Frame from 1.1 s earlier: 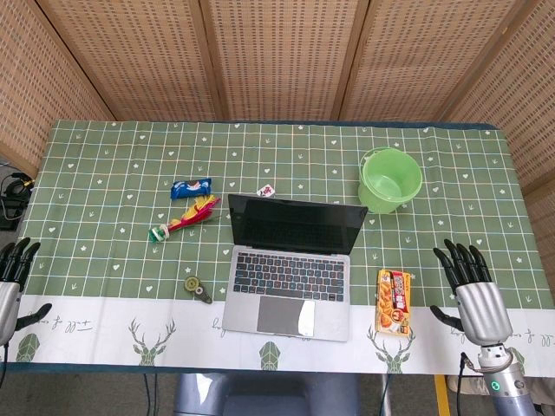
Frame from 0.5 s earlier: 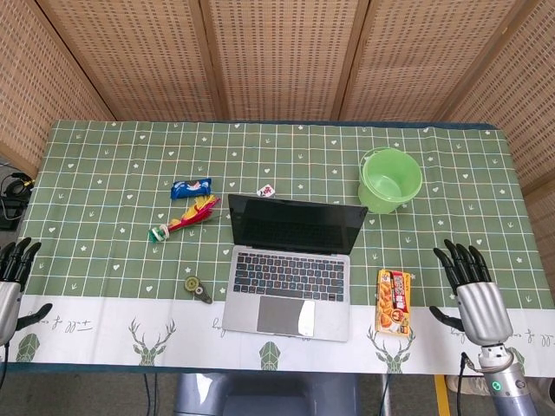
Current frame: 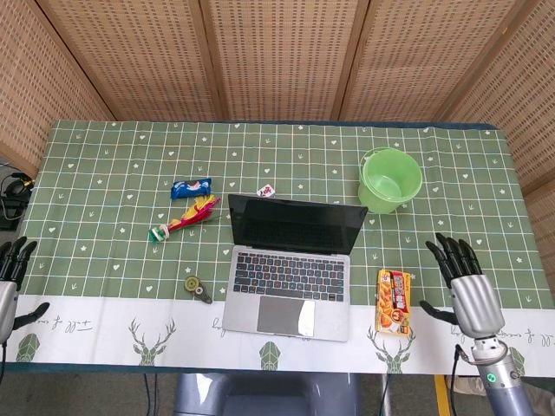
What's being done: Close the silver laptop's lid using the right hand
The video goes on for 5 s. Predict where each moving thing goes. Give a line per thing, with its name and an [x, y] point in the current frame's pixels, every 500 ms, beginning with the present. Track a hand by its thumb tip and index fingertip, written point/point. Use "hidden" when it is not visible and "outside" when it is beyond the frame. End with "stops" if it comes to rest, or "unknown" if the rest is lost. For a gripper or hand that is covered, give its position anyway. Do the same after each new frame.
silver laptop: [291, 267] [291, 267] [291, 267] [291, 267] [291, 267] [289, 273] [287, 282] [283, 296] [281, 302] stops
right robot hand: [421, 302]/[427, 242] [388, 263]/[407, 200] [365, 241]/[387, 183] [354, 242]/[370, 190] [347, 250]/[357, 202] [341, 250]/[343, 215] [337, 254]/[335, 227] [332, 264]/[326, 239] [326, 275]/[318, 252] [320, 287]/[311, 268] [314, 299]/[306, 282]

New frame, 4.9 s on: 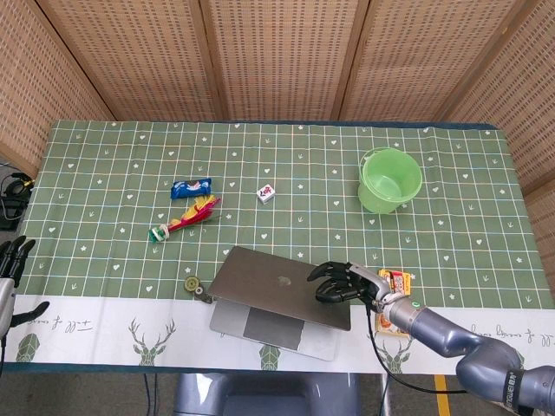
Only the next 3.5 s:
right robot hand: [316, 297]/[308, 280] [310, 308]/[301, 292] [306, 316]/[298, 301] [304, 320]/[296, 305] [305, 318]/[297, 302] [312, 307]/[304, 281] [336, 291]/[336, 237] [377, 292]/[388, 228]

